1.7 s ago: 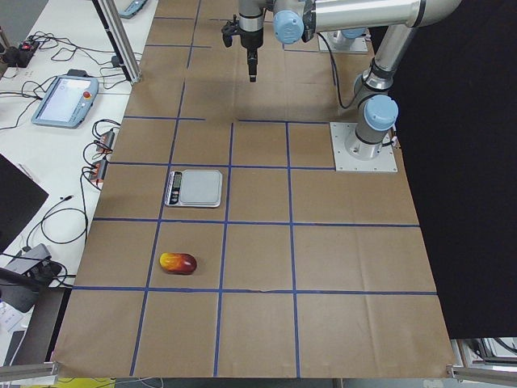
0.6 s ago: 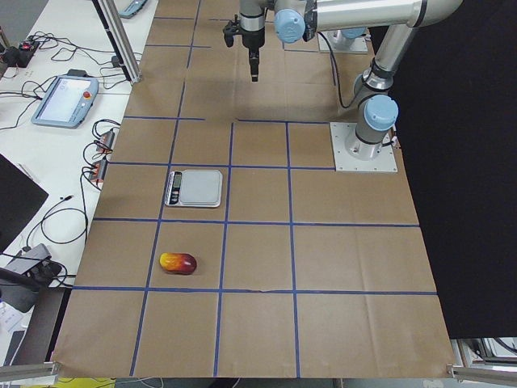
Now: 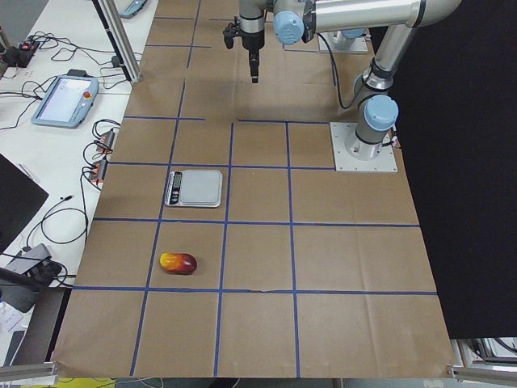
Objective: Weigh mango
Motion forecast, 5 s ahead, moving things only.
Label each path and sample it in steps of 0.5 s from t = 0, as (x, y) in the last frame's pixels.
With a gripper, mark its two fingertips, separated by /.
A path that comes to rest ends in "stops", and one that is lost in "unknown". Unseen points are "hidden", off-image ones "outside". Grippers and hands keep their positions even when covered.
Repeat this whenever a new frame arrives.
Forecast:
red and yellow mango: (179, 264) (179, 264) (179, 264) (179, 264) (179, 264) (179, 264) (179, 264) (179, 263) (179, 262) (178, 247) (176, 226)
black two-finger gripper: (255, 82)/(255, 74) (243, 110)/(243, 101) (231, 137)/(232, 127) (216, 169)/(217, 157) (185, 228)/(187, 213) (174, 255)/(176, 239) (171, 266)/(173, 250) (169, 276)/(171, 259) (175, 276)/(178, 258) (175, 262)/(178, 243) (174, 241)/(176, 222)

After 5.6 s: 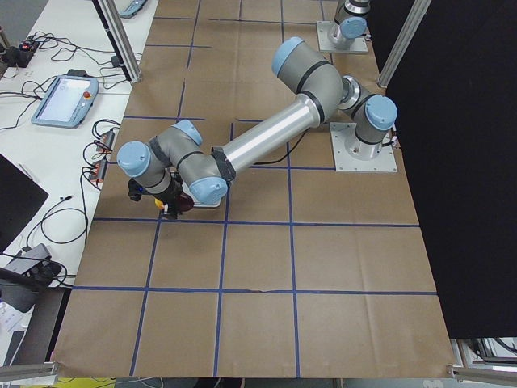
red and yellow mango: (174, 202) (182, 190) (188, 181) (192, 183) (195, 183) stops
black two-finger gripper: (171, 217)/(174, 199) (179, 203)/(182, 187) (186, 194)/(188, 178) (190, 195)/(192, 179) (193, 195)/(195, 180) (193, 195)/(195, 180) (198, 176)/(200, 162) (206, 143)/(207, 131) (214, 110)/(214, 100) (218, 94)/(219, 85) (222, 85)/(222, 76)

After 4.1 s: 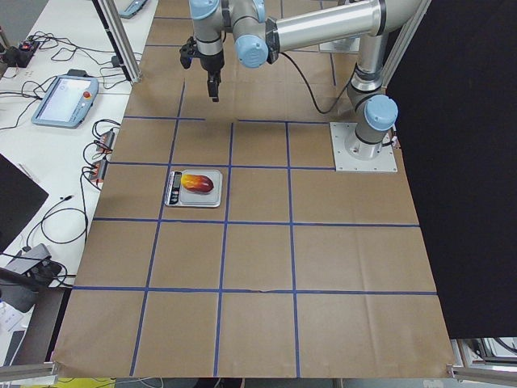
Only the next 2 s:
black two-finger gripper: (216, 101)/(217, 91) (219, 92)/(220, 83) (223, 82)/(223, 74) (225, 77)/(226, 69) (226, 77)/(227, 69)

